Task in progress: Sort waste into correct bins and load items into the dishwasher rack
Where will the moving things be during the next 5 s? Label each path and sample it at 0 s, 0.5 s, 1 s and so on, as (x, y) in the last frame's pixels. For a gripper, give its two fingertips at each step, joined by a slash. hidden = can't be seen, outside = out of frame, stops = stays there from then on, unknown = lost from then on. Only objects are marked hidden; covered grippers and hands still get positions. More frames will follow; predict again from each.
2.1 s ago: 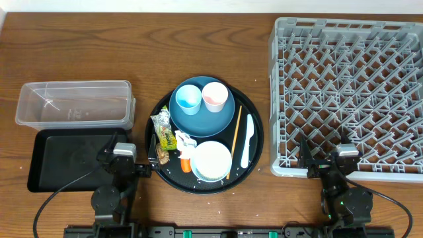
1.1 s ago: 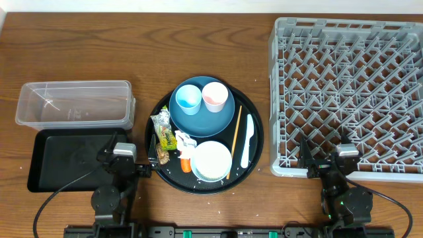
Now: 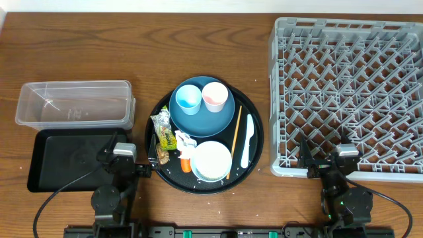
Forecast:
robot's left gripper: (120, 133)/(155, 137) (119, 133)/(155, 137) (132, 134)/(164, 140) (124, 118)/(159, 121) (140, 131)/(165, 122) (146, 142)/(162, 135) (150, 143)/(163, 139) (153, 135)/(171, 132) (155, 132)/(170, 130) (152, 138)/(164, 135) (153, 140)/(165, 137)

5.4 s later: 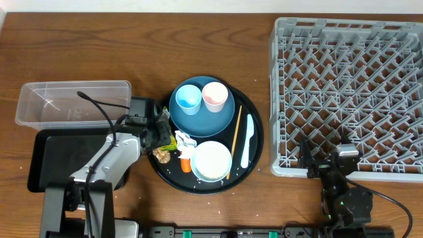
yellow-green foil wrapper: (165, 130) (153, 127) (116, 116) (80, 105) (66, 104) (72, 110) (76, 114) stops
robot's left gripper: (157, 137)/(168, 134) (161, 130)/(161, 130) (127, 107)/(128, 107) (65, 107)/(65, 106) (62, 110)/(65, 94) (71, 96)/(75, 81) (148, 145)/(177, 133) (172, 145)/(200, 141) (174, 151)/(201, 146) (178, 151)/(197, 147) (179, 148)/(199, 144)

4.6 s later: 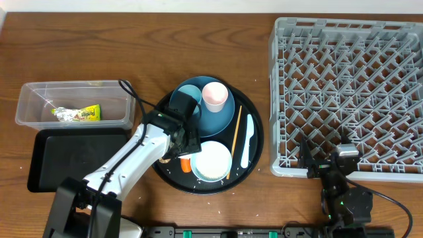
crumpled white napkin: (185, 144) (185, 144) (185, 144) (185, 144) hidden hidden hidden (111, 111) hidden hidden (111, 111)
robot's left gripper: (178, 150)/(198, 146) (180, 147)/(199, 143) (179, 149)/(198, 144) (183, 148)/(194, 145) (186, 149)/(187, 149) (156, 118)/(157, 118) (98, 101)/(99, 100) (88, 107)/(107, 92) (119, 141)/(148, 122) (152, 154)/(171, 148) (152, 149)/(170, 144)

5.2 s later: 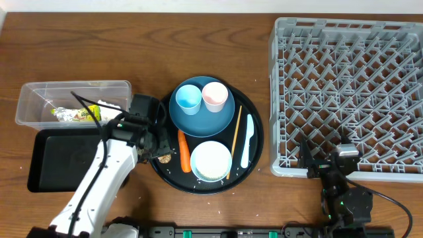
brown food scrap: (162, 153) (162, 153) (162, 153) (162, 153) (162, 153) (162, 153) (162, 153) (162, 153) (162, 153) (162, 153) (155, 146)
robot's left gripper: (151, 150)/(169, 145) (153, 153)/(170, 145) (155, 153)/(170, 144) (155, 157)/(170, 147) (156, 155)/(171, 144) (156, 155)/(171, 145) (156, 155)/(171, 144) (157, 156)/(171, 147) (157, 156)/(170, 147) (159, 154)/(168, 148) (154, 144)/(164, 138)

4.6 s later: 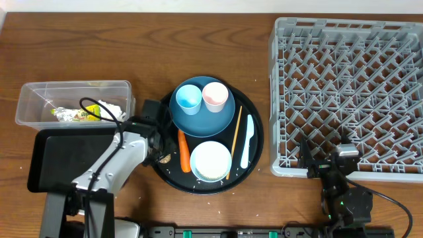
brown food scrap: (162, 153) (153, 145) (94, 155) (82, 162) (69, 169) (61, 173) stops
robot's left gripper: (159, 154)/(168, 148) (147, 144)/(157, 137) (86, 156)/(92, 145) (65, 170)/(69, 159) (59, 173)/(67, 148) (67, 161)/(74, 137) (128, 135)/(146, 123) (170, 130)/(193, 127) (173, 140)/(189, 137) (173, 151)/(189, 147) (178, 152)/(193, 149)

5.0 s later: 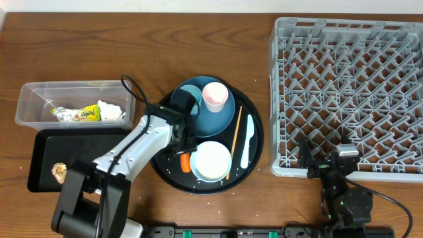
orange carrot: (184, 151) (184, 151) (184, 151) (183, 152) (173, 151) (149, 148) (120, 148) (81, 154) stops
robot's left gripper: (178, 152)/(193, 149) (178, 154)/(194, 151) (180, 154)/(191, 151) (181, 153)/(190, 151) (182, 154)/(188, 153) (165, 147)/(172, 145) (117, 147)/(122, 142) (77, 157)/(80, 150) (75, 162)/(82, 145) (76, 154)/(83, 136) (145, 133)/(158, 127)

